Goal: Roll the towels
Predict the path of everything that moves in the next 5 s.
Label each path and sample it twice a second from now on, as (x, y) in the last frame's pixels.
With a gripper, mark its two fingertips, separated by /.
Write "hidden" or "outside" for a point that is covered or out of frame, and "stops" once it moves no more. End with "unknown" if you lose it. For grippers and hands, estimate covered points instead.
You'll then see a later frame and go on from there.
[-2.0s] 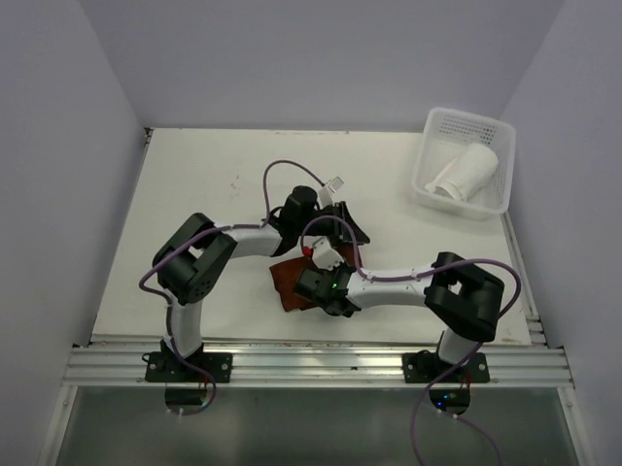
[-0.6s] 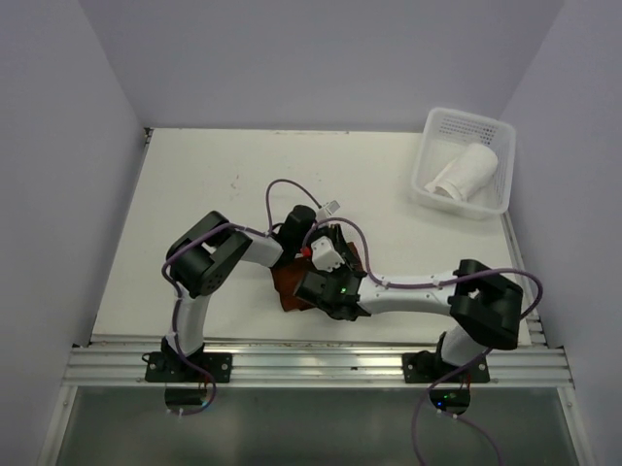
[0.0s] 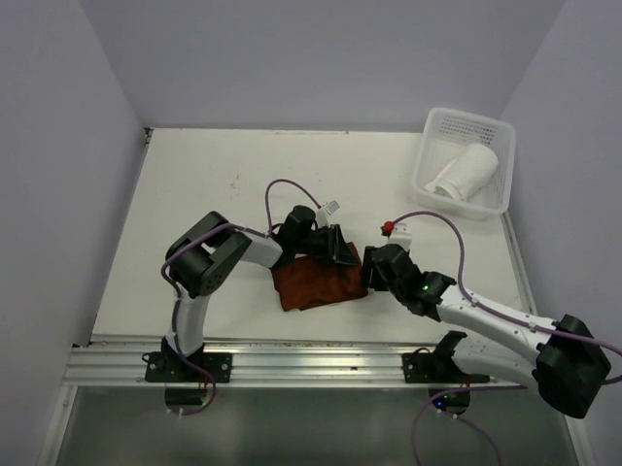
brown towel: (318, 279) (318, 279) (318, 279) (314, 280) (311, 281) (308, 282) (307, 285) stops
robot's left gripper: (354, 263)/(358, 262) (353, 263)/(358, 262) (352, 262)/(356, 262) (342, 234)/(352, 233) (341, 231)/(350, 230) (347, 243)/(355, 242) (338, 259)/(347, 258) (333, 268)/(342, 267) (331, 268)/(338, 267) stops
robot's right gripper: (360, 272)/(380, 272) (351, 279)/(367, 282) (355, 282)/(358, 282) (351, 283)/(355, 282) (347, 286)/(351, 284) (334, 288)/(337, 286) (335, 289)/(337, 287) (335, 292)/(340, 287) (333, 295)/(347, 287) (335, 283)/(354, 281) (331, 287)/(345, 288)

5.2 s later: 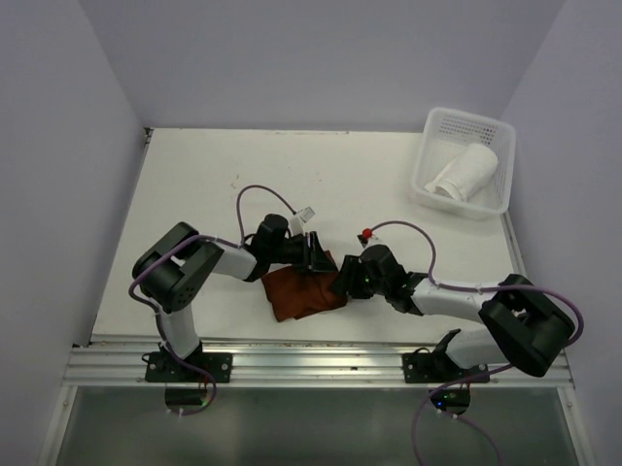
robot's left gripper: (329, 269)/(336, 268) (326, 267)/(335, 267) (316, 252)/(334, 252) (312, 241)/(334, 241) (317, 245)/(333, 239) (320, 245)/(330, 234) (321, 249)/(328, 235) (329, 255)/(336, 243) (329, 268)/(340, 259) (326, 270)/(340, 264) (325, 269)/(339, 265)
robot's right gripper: (329, 288)/(340, 289) (333, 290)/(337, 290) (337, 291)/(342, 290) (336, 293)/(341, 292) (339, 291)/(343, 290) (338, 289)/(343, 287) (338, 290)/(342, 288) (334, 290)/(338, 288) (333, 290)/(336, 288) (327, 295)/(339, 288) (342, 287)/(363, 286)

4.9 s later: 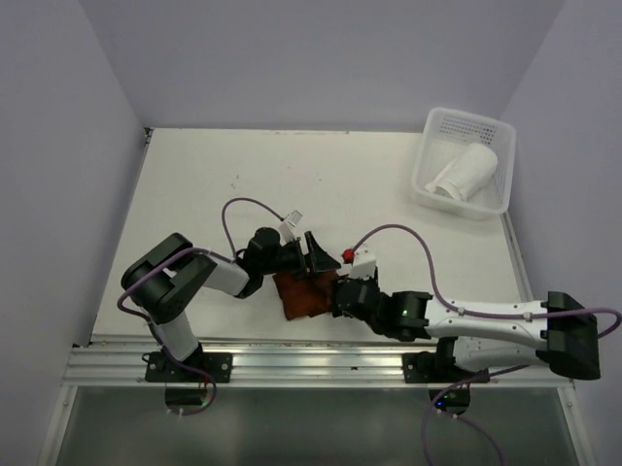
robot's left gripper: (325, 269)/(339, 265) (322, 270)/(337, 266) (320, 271)/(334, 267) (317, 272)/(332, 268) (317, 266)/(333, 261) (323, 251)/(338, 245) (324, 256)/(337, 246) (321, 261)/(329, 247) (328, 256)/(337, 244) (323, 264)/(334, 252) (317, 267)/(328, 256)
robot's right gripper: (332, 295)/(354, 289) (336, 290)/(352, 293) (329, 296)/(337, 298) (327, 298)/(327, 298) (345, 288)/(345, 288) (340, 292)/(340, 292) (339, 291)/(340, 291) (334, 291)/(335, 291) (333, 293)/(333, 292) (329, 293)/(331, 292) (324, 288)/(345, 282)

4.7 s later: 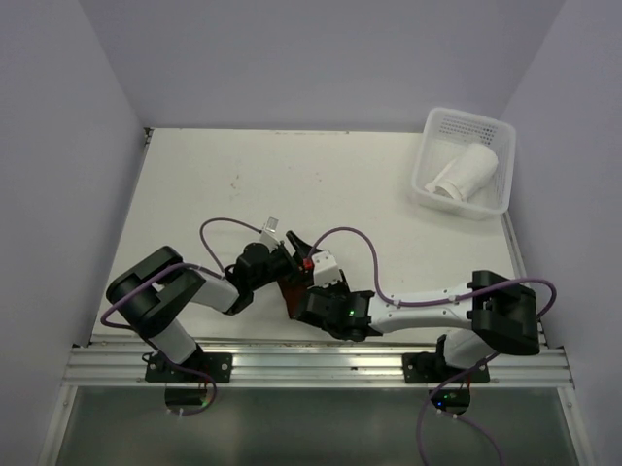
brown towel: (307, 289) (305, 292) (297, 292) (295, 292) (303, 282) (319, 279) (331, 279) (339, 273) (340, 270) stops
robot's left gripper: (319, 267)/(330, 255) (315, 269)/(327, 257) (314, 270)/(326, 258) (311, 270)/(324, 259) (307, 258)/(322, 249) (305, 252)/(323, 244) (312, 251)/(329, 241) (302, 255)/(315, 242) (279, 263)/(293, 250) stops
robot's right gripper: (323, 295)/(336, 290) (330, 289)/(351, 288) (310, 294)/(324, 297) (309, 297)/(309, 297) (315, 283)/(315, 283) (338, 288)/(338, 288) (343, 286)/(343, 286) (351, 280)/(352, 280) (351, 278)/(351, 277) (346, 279)/(347, 278) (343, 278)/(345, 276)

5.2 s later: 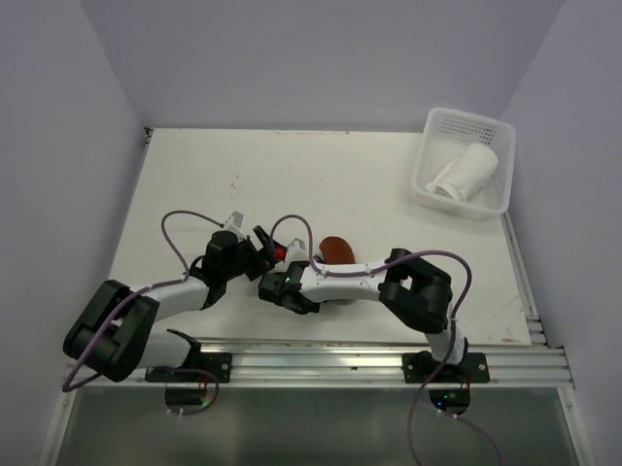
robot's left gripper: (274, 263)/(292, 251) (267, 256)/(286, 246) (267, 255)/(287, 245) (271, 246)/(290, 236) (321, 230)/(326, 226) (332, 246)/(334, 245) (325, 260)/(327, 259) (319, 267)/(319, 266) (316, 273)/(316, 273) (315, 258)/(316, 258) (319, 239)/(319, 239)
robot's right gripper: (339, 281)/(343, 277) (331, 282)/(343, 273) (357, 270)/(372, 265) (343, 278)/(349, 276) (341, 280)/(344, 278) (336, 279)/(347, 276) (344, 272)/(360, 271) (336, 267)/(354, 270) (331, 273)/(343, 276) (336, 274)/(343, 272) (343, 274)/(349, 271)

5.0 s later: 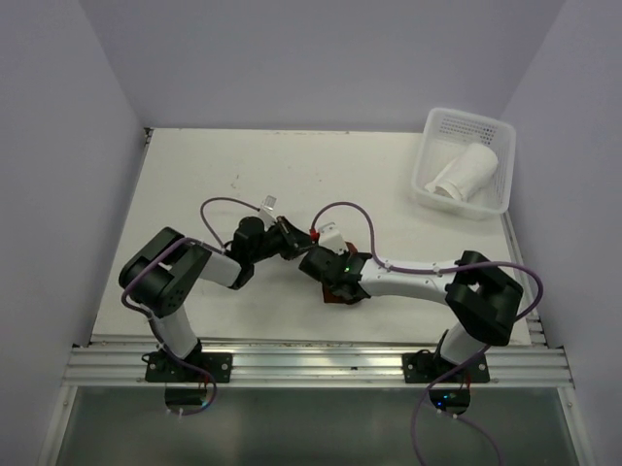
brown towel: (343, 274) (345, 275) (342, 276) (338, 278) (337, 278) (337, 278) (354, 238) (385, 166) (419, 146) (437, 154) (435, 164)
robot's left gripper: (320, 241)/(320, 240) (330, 254)/(330, 254) (326, 258)/(326, 258) (323, 260)/(323, 260) (323, 260)/(323, 260) (318, 261)/(318, 261) (262, 208)/(275, 203) (250, 190)/(267, 189) (257, 216)/(272, 216) (261, 222)/(275, 222) (264, 225)/(277, 225)
robot's right gripper: (344, 274)/(350, 271) (345, 275)/(351, 272) (330, 285)/(346, 275) (326, 272)/(354, 265) (329, 273)/(356, 277) (328, 281)/(337, 283) (341, 266)/(347, 267) (383, 166)/(389, 169) (419, 147)/(424, 152) (433, 156)/(439, 160) (433, 166)/(438, 170)

